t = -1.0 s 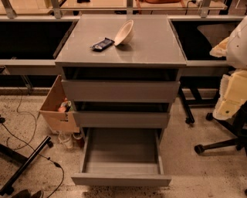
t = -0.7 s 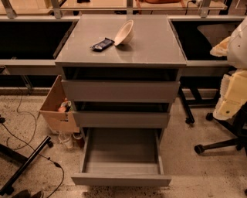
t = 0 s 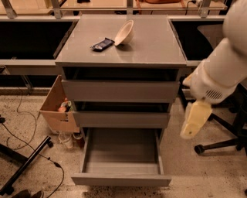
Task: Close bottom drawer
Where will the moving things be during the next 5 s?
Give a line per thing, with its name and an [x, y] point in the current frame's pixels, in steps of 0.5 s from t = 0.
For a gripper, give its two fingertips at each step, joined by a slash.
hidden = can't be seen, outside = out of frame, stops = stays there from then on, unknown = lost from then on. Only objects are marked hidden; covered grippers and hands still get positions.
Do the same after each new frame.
robot gripper with yellow fingers: [185, 136]/[184, 83] [166, 150]/[168, 104] [156, 161]/[160, 119] [151, 165]/[156, 125] [147, 170]/[152, 131] [143, 174]/[146, 141] [136, 179]/[138, 159] [130, 184]/[129, 176] [126, 190]/[125, 187] [130, 194]/[129, 191] [133, 196]/[132, 193]

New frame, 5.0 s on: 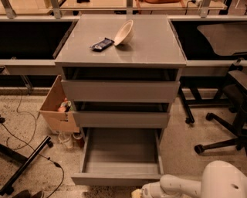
gray bottom drawer: [122, 156] [122, 156] [122, 154] [122, 151] [122, 148] [122, 144] [122, 141] [122, 139] [122, 137] [122, 135] [122, 134]
robot gripper with yellow fingers: [133, 196]/[132, 193] [134, 188]/[134, 185] [133, 182]/[133, 179] [131, 176]/[132, 173] [129, 171]/[130, 168] [128, 164]/[129, 162] [126, 159]/[127, 157] [124, 154]/[126, 152] [123, 149]/[125, 147] [122, 146]/[124, 144] [122, 144]/[123, 142]

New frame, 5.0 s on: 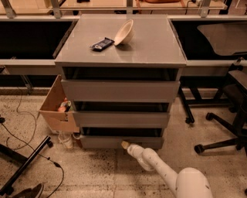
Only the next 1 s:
robot gripper with yellow fingers: [122, 144]/[123, 142] [121, 142]/[122, 140] [118, 140]/[120, 138]

